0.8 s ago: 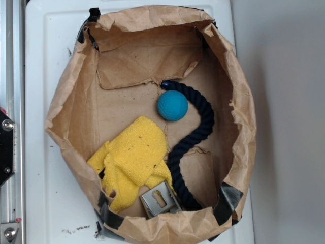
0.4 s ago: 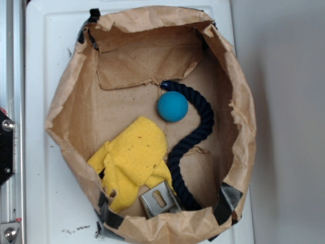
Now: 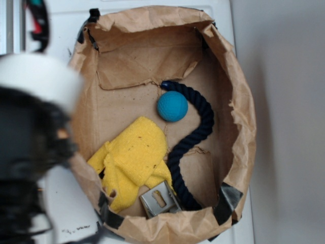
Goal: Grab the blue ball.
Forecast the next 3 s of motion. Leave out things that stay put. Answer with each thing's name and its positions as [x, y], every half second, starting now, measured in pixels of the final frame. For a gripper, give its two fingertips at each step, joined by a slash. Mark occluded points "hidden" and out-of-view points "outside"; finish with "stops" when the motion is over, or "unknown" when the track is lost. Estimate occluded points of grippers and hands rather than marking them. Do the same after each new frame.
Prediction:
black robot gripper: [43, 119]/[33, 175] [128, 77]/[118, 129] [174, 69]/[164, 119] [183, 70]/[172, 119] [183, 76]/[172, 122] [182, 89]/[171, 134] [181, 85]/[170, 130]

